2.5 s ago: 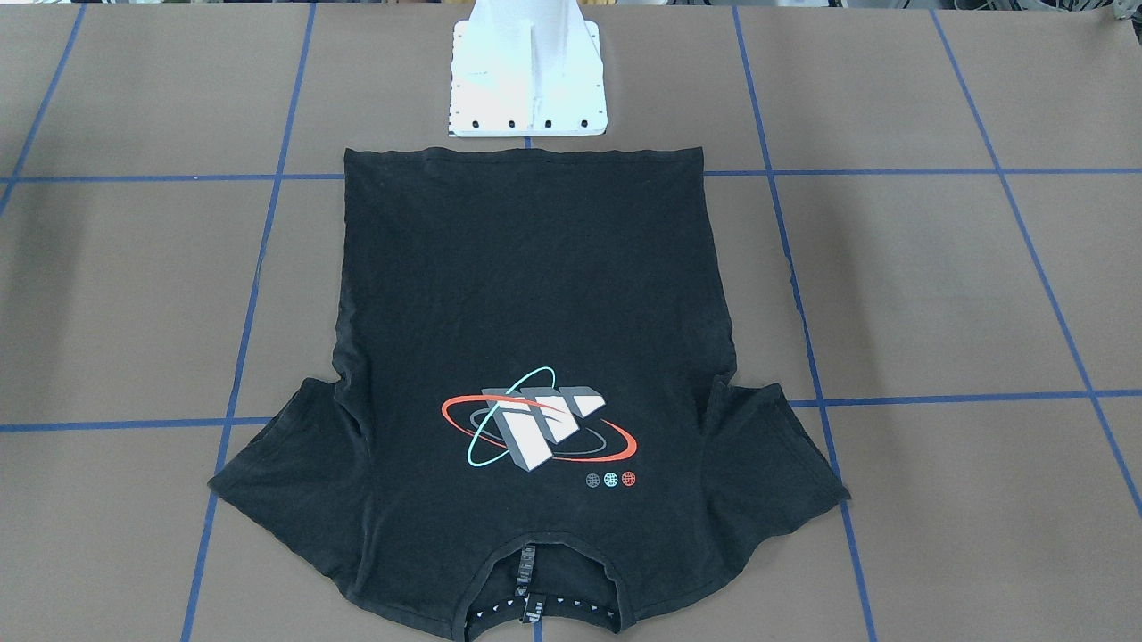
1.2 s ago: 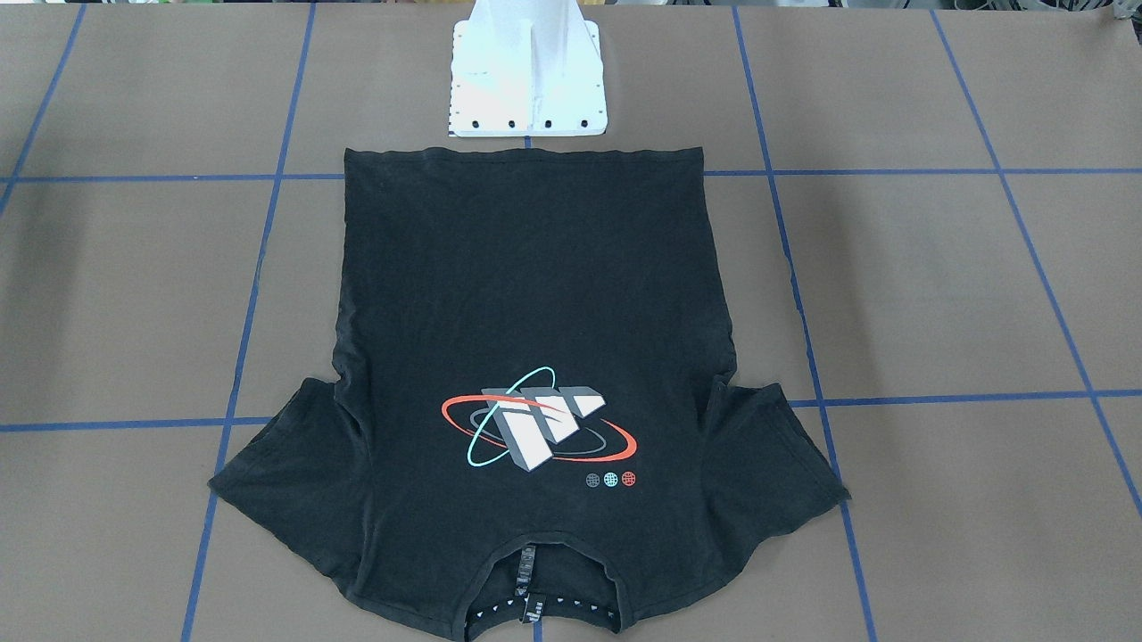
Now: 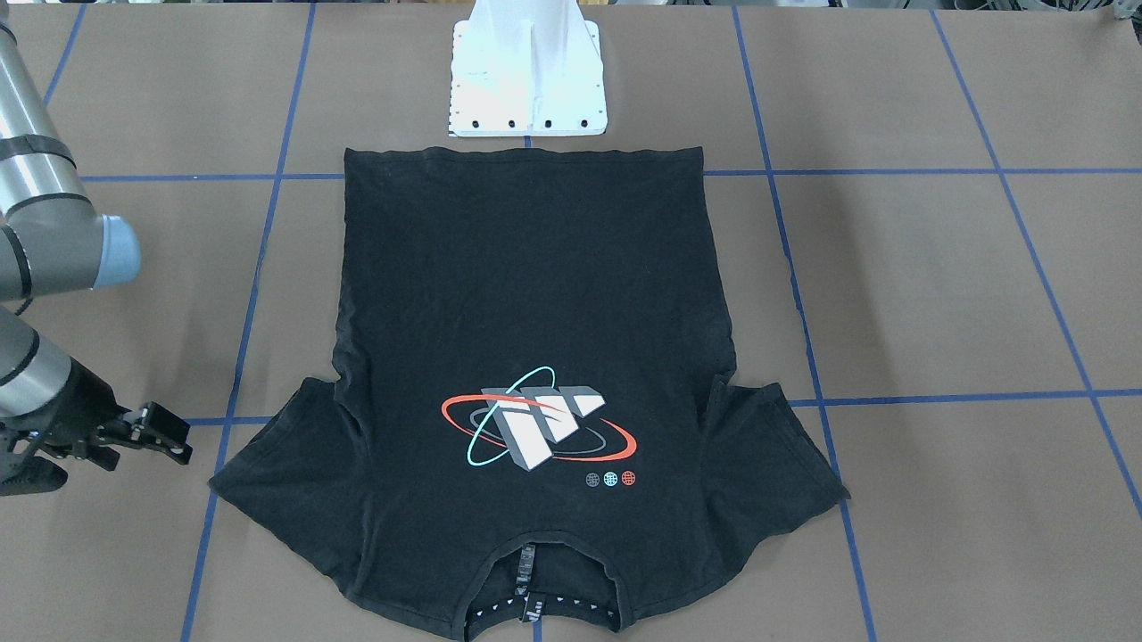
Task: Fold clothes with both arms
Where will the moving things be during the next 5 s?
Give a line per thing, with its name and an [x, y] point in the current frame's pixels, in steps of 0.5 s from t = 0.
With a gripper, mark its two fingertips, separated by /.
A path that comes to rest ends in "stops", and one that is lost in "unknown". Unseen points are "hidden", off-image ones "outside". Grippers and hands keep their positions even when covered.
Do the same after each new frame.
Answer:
robot's left gripper: outside outside outside outside outside outside outside outside outside/[1091, 327] [970, 447]/[910, 423] [906, 492]/[848, 469]
robot's right gripper: [181, 456]/[113, 462] [229, 503]/[169, 503] [251, 495]/[195, 494] [254, 487]/[201, 487] [240, 484]/[227, 484] [261, 467]/[260, 467] [405, 466]/[404, 466] [436, 483]/[433, 483] [470, 477]/[417, 468] [426, 398]/[364, 397] [366, 314]/[308, 319]

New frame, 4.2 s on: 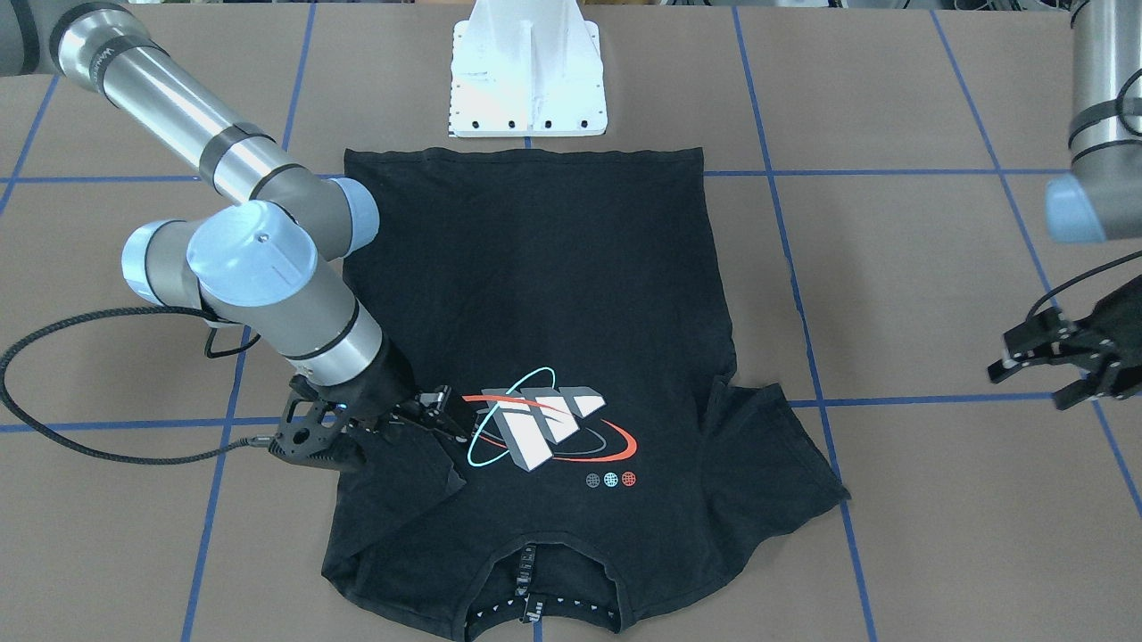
robot's left gripper: [1057, 402]/[995, 377] [925, 477]/[864, 454] [893, 499]/[840, 477] [863, 498]/[827, 484] [857, 507]/[824, 494] [839, 506]/[832, 503] [798, 496]/[798, 496] [653, 442]/[653, 442] [646, 459]/[638, 458] [678, 434]/[617, 420] [727, 350]/[672, 328]
robot's right gripper: [465, 447]/[399, 440] [388, 346]/[328, 349] [355, 305]/[298, 309] [353, 302]/[296, 306] [355, 301]/[298, 306] [358, 301]/[301, 306] [357, 295]/[300, 301] [351, 296]/[295, 302] [348, 305]/[291, 308] [338, 310]/[282, 311] [329, 228]/[285, 221]

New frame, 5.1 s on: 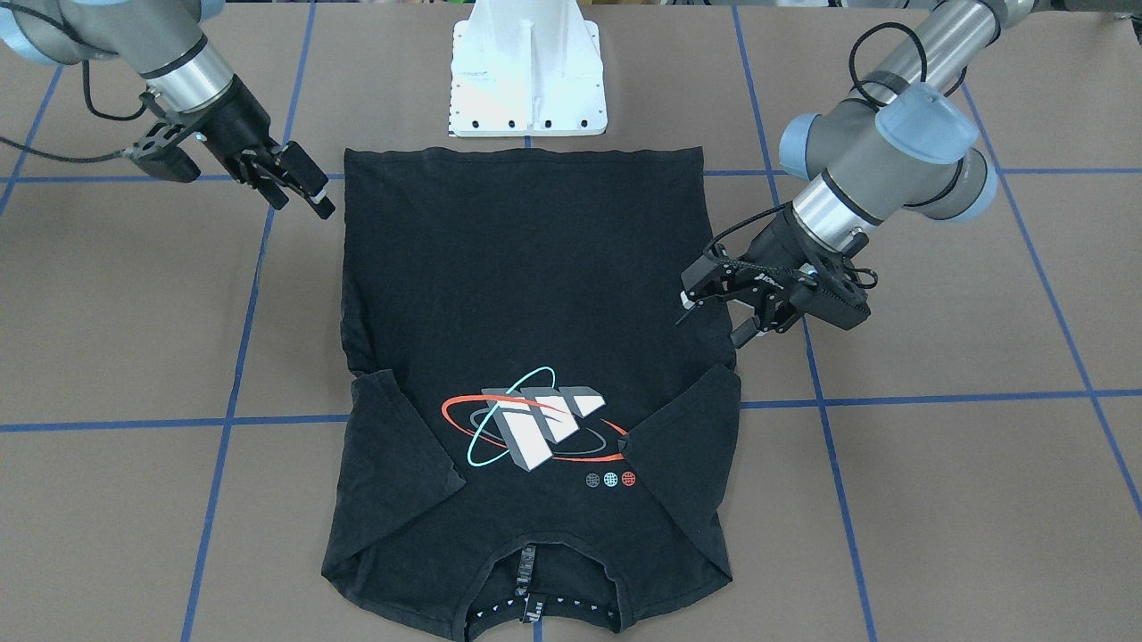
robot's left gripper: [730, 344]/[675, 322] [739, 334]/[685, 312] [743, 336]/[690, 314] [745, 338]/[692, 318] stops
robot's right gripper: [330, 215]/[286, 207] [349, 149]/[309, 139] [360, 145]/[319, 136] [371, 155]/[331, 145] [370, 159]/[337, 151] [366, 161]/[350, 157] [357, 159]/[357, 159] [363, 162]/[334, 154] stops

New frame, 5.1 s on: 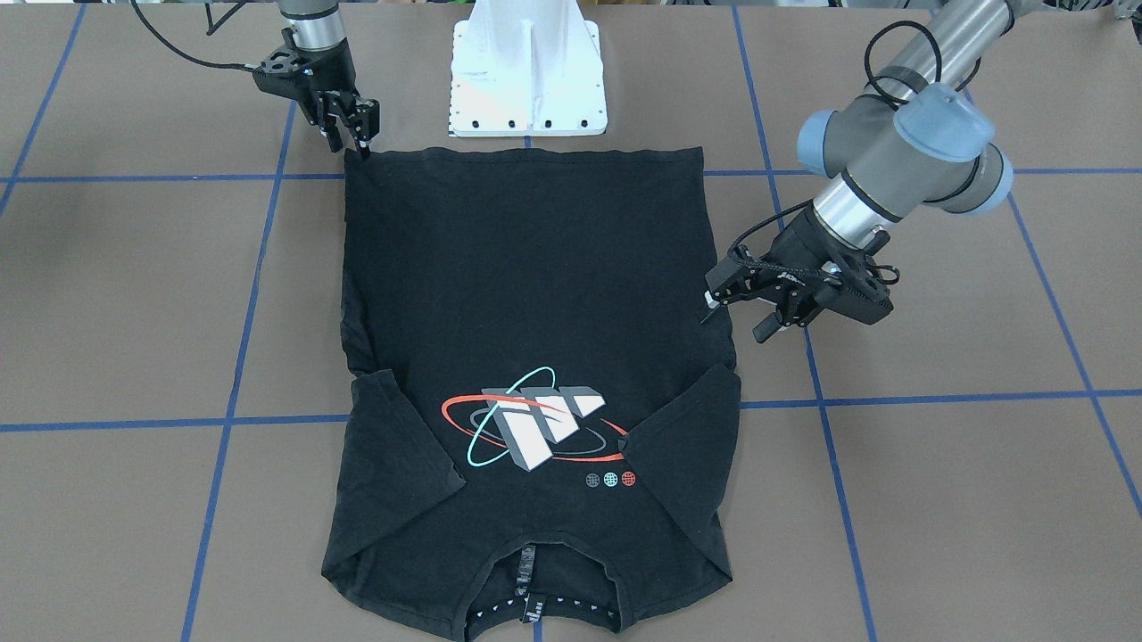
black printed T-shirt: [532, 394] [532, 394] [532, 392] [532, 391] [532, 391] [532, 391] [532, 391] [532, 391] [532, 390] [532, 387] [526, 367]
robot's left gripper: [753, 339]/[700, 321] [754, 338]/[701, 320] [754, 328]/[704, 313] [730, 259]/[689, 255] [719, 184]/[679, 193] [706, 142]/[667, 155] [703, 141]/[670, 153] [702, 145]/[674, 156] [691, 151]/[688, 152] [692, 132]/[691, 132] [674, 92]/[673, 92]
robot's right gripper: [366, 161]/[339, 153] [354, 158]/[353, 158] [355, 142]/[354, 142] [350, 132]/[349, 132] [350, 132]/[350, 132] [353, 131]/[352, 131] [350, 131]/[350, 131] [349, 131]/[349, 131] [350, 131]/[349, 131] [350, 129]/[349, 129] [333, 101]/[333, 101]

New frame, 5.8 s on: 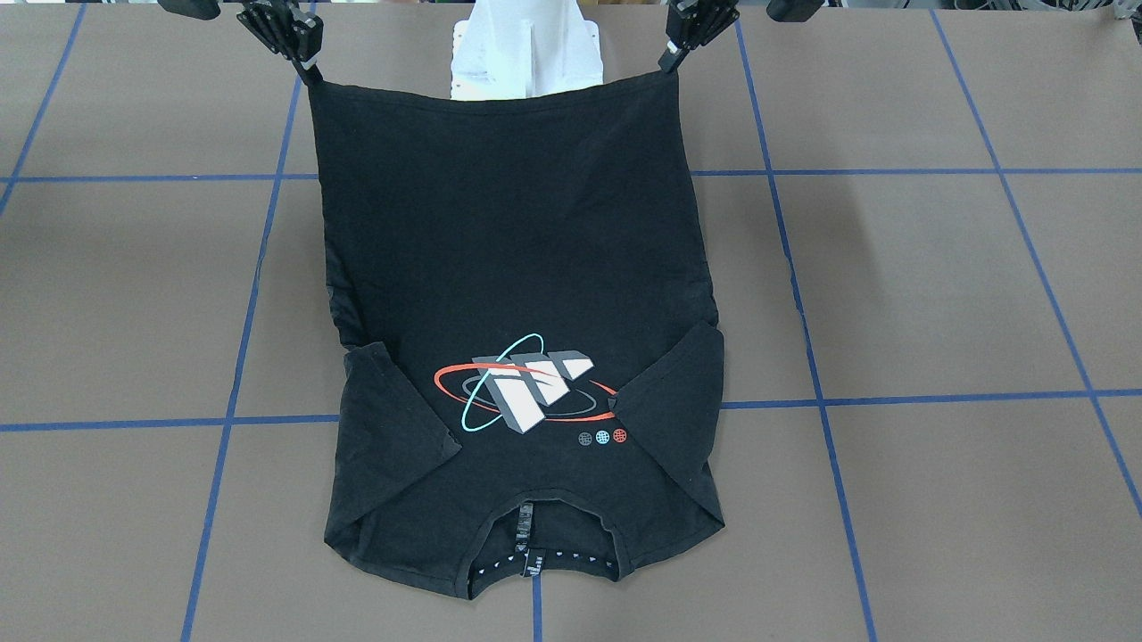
black printed T-shirt: [517, 335] [521, 370] [524, 405] [525, 419] [526, 427] [530, 432] [536, 437] stops
robot's left gripper: [664, 71]/[663, 71] [688, 160]/[687, 160] [731, 253]/[730, 254] [755, 352]/[755, 352] [765, 407]/[764, 407] [766, 443]/[766, 443] [777, 459]/[777, 459] [788, 465]/[784, 467] [818, 472]/[800, 483] stops
robot's right gripper: [317, 86]/[317, 86] [318, 154]/[317, 154] [263, 260]/[262, 260] [248, 339]/[248, 339] [266, 397]/[265, 396] [281, 435]/[281, 434] [295, 467]/[295, 466] [313, 501]/[311, 499] [340, 514]/[313, 498] [350, 415]/[313, 388] [357, 334]/[326, 313]

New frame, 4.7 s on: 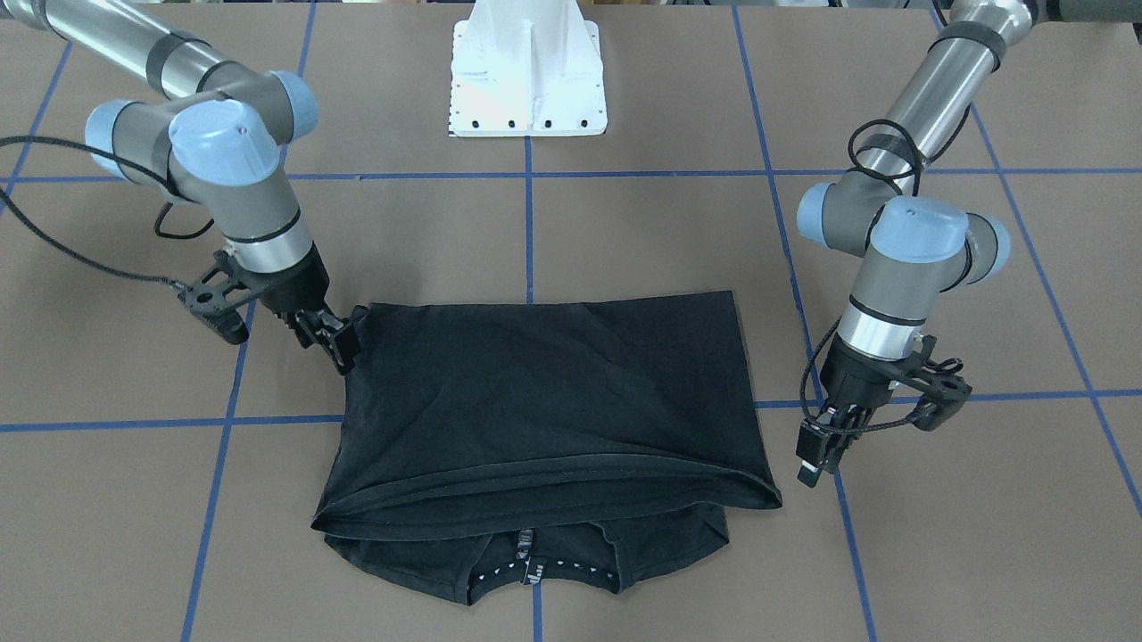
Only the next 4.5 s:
black printed T-shirt: [541, 439] [541, 439] [540, 438] [539, 438] [533, 427] [495, 367] [457, 307] [435, 273] stops
robot's left gripper: [824, 471]/[805, 484] [826, 471]/[807, 483] [828, 471]/[808, 483] [831, 471]/[810, 483] [832, 471]/[811, 483] [816, 462]/[795, 473] [760, 415]/[738, 421] [708, 323]/[684, 326] [670, 276]/[644, 280] [660, 271]/[636, 274]
robot's right gripper: [347, 371]/[313, 346] [357, 330]/[330, 311] [361, 337]/[340, 317] [362, 336]/[353, 326] [340, 307]/[339, 307] [321, 179]/[320, 179] [368, 75]/[364, 73] [360, 120]/[328, 102] [398, 161]/[359, 139] [412, 181]/[372, 157]

